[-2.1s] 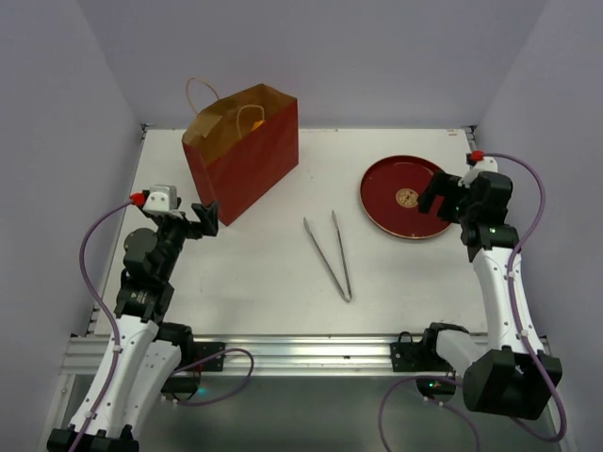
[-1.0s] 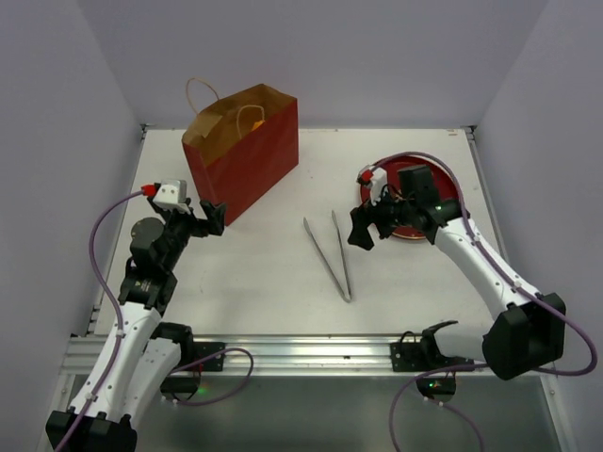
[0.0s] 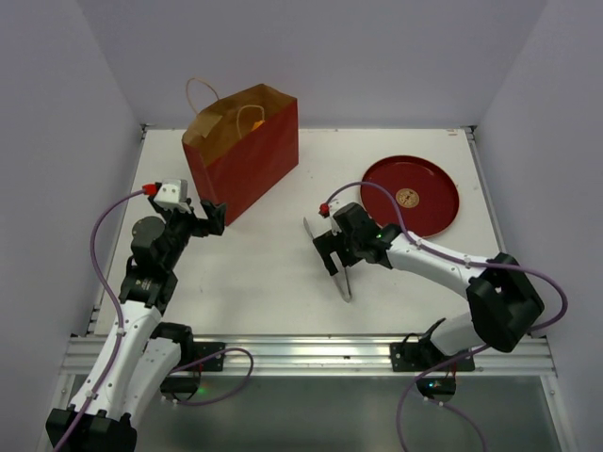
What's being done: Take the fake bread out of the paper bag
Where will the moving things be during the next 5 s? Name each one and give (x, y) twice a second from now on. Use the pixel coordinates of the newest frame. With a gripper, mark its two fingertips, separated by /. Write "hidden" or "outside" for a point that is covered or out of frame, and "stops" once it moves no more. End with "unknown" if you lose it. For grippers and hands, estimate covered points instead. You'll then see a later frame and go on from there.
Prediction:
metal tongs: (334, 256) (334, 256) (334, 256) (333, 254) (339, 242) (348, 221) (351, 214) (355, 213) (360, 210) stops
robot's left gripper: (191, 198)/(224, 203) (191, 198)/(225, 203) (192, 198)/(225, 203) (192, 198)/(225, 203) (192, 198)/(225, 203) (192, 198)/(225, 203) (192, 198)/(226, 203) (192, 193)/(226, 201) (177, 114)/(214, 116) (177, 114)/(201, 111) (192, 117)/(208, 116)
robot's right gripper: (327, 265)/(353, 249) (326, 271)/(352, 256) (325, 271)/(349, 257) (329, 266)/(343, 258) (339, 260)/(343, 257) (350, 230)/(353, 227) (352, 222)/(359, 214) (356, 219)/(362, 212) (361, 218)/(365, 213) stops

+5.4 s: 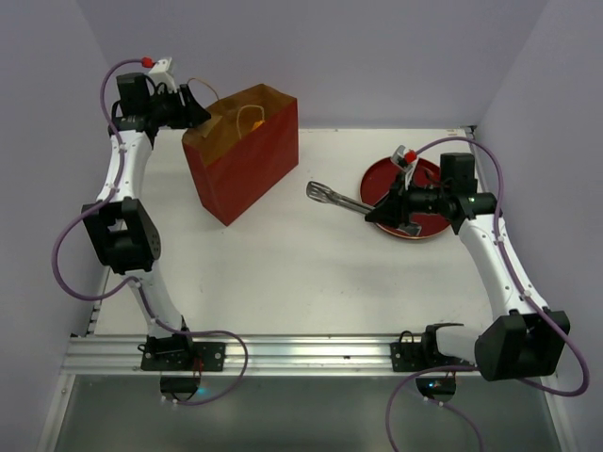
red paper bag: (242, 153) (243, 153) (246, 157) (249, 170) (259, 183) (266, 190) stops
metal tongs: (363, 209) (364, 208) (367, 196) (368, 191) (350, 207) (346, 218) (333, 217) (326, 216) (320, 216) (315, 216) (311, 210)
braided bread loaf: (255, 144) (255, 144) (266, 151) (267, 167) (271, 184) (273, 191) stops
small striped bread roll: hidden hidden (290, 152) (287, 169) (292, 182) (293, 189) (295, 190) (295, 191) stops
long baguette: hidden hidden (238, 164) (235, 170) (241, 178) (246, 181) hidden hidden hidden hidden hidden
robot's left gripper: (198, 115)/(210, 115) (214, 117)/(217, 117) (215, 117)/(215, 117) (223, 121)/(223, 121) (245, 149)/(245, 149) (259, 168)/(259, 168) (262, 168)/(262, 168) stops
robot's right gripper: (366, 217)/(368, 211) (367, 216)/(370, 211) (370, 213)/(372, 208) (372, 197)/(374, 192) (350, 217)/(352, 212) (346, 225)/(351, 223) (331, 221)/(338, 222) (325, 217)/(333, 221) (319, 218)/(327, 223) (315, 218)/(323, 224) (310, 212)/(317, 219)

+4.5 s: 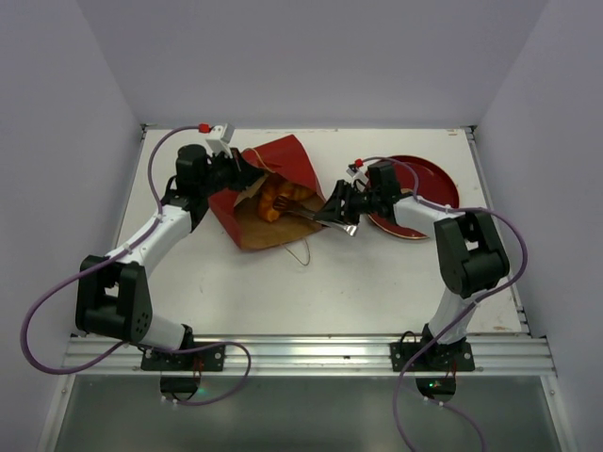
metal tongs: (315, 216) (311, 210) (313, 213) (324, 227) (334, 242) (357, 241) (407, 203) (419, 192) (416, 198) (416, 199) (420, 201)
braided bread loaf: (273, 192) (273, 193) (274, 195) (276, 209) (279, 224) (302, 216) (377, 153) (403, 150) (398, 165) (399, 173) (399, 174)
robot's left gripper: (263, 172)/(263, 172) (263, 171)/(263, 171) (262, 170)/(262, 170) (259, 161)/(259, 161) (257, 149)/(257, 149) (255, 146)/(255, 146) (250, 154)/(250, 154) stops
robot's right gripper: (314, 218)/(322, 224) (310, 212)/(317, 218) (313, 212)/(317, 216) (326, 225)/(329, 228) (335, 250)/(338, 251) (353, 252)/(355, 248) (411, 202)/(415, 200) (419, 194)/(421, 199) (412, 201)/(414, 207) (415, 198)/(417, 209) (417, 199)/(419, 210)

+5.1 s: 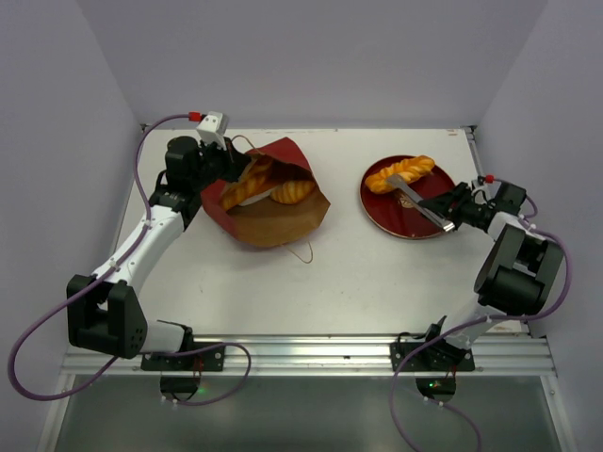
metal tongs: (421, 202) (415, 206) (374, 219) (331, 223) (314, 209) (309, 205) (305, 202) stops
robot's right gripper: (420, 203)/(421, 213) (423, 212)/(426, 219) (373, 235)/(376, 226) (336, 236)/(341, 222) (327, 218)/(328, 203) (324, 217)/(323, 202) (321, 214)/(319, 199) (320, 214)/(317, 198) (319, 214)/(317, 197) (319, 215)/(317, 201) (319, 211)/(319, 204)

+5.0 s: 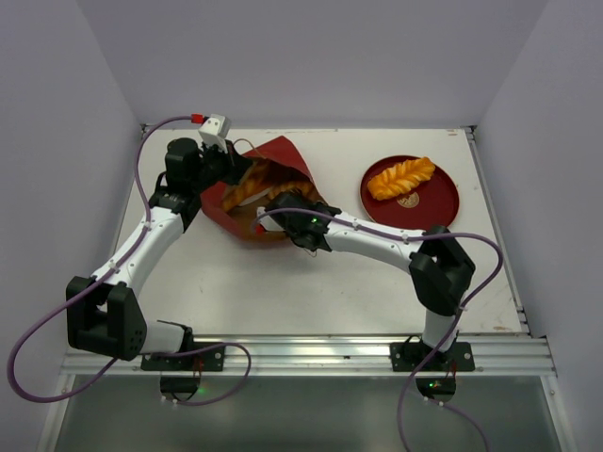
metal tongs: (302, 199) (309, 204) (319, 211) (345, 214) (386, 213) (424, 213) (448, 214) stops
small striped bread roll: (290, 191) (284, 200) (277, 208) (296, 205) (346, 190) (393, 183) (427, 187) stops
robot's right gripper: (319, 211)/(319, 204) (319, 217)/(320, 209) (319, 222)/(320, 213) (340, 228)/(342, 220) (386, 228)/(390, 219) (435, 230)/(442, 225) (448, 223)/(455, 220) (444, 224)/(457, 220) (445, 220)/(460, 215) stops

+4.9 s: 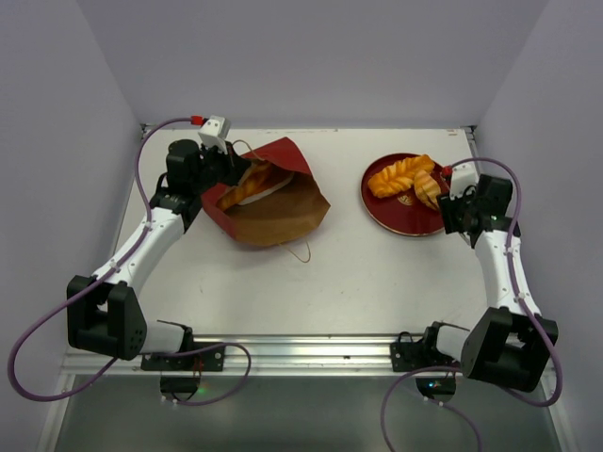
metal tongs: (450, 215) (423, 215) (388, 217) (321, 219) (302, 210) (285, 202) (274, 196) (270, 195) (269, 194) (272, 195) (274, 196)
robot's right gripper: (445, 220)/(462, 214) (433, 224)/(445, 218) (385, 234)/(389, 221) (320, 231)/(320, 220) (295, 201)/(295, 190) (280, 196)/(279, 185) (274, 201)/(272, 190) stops

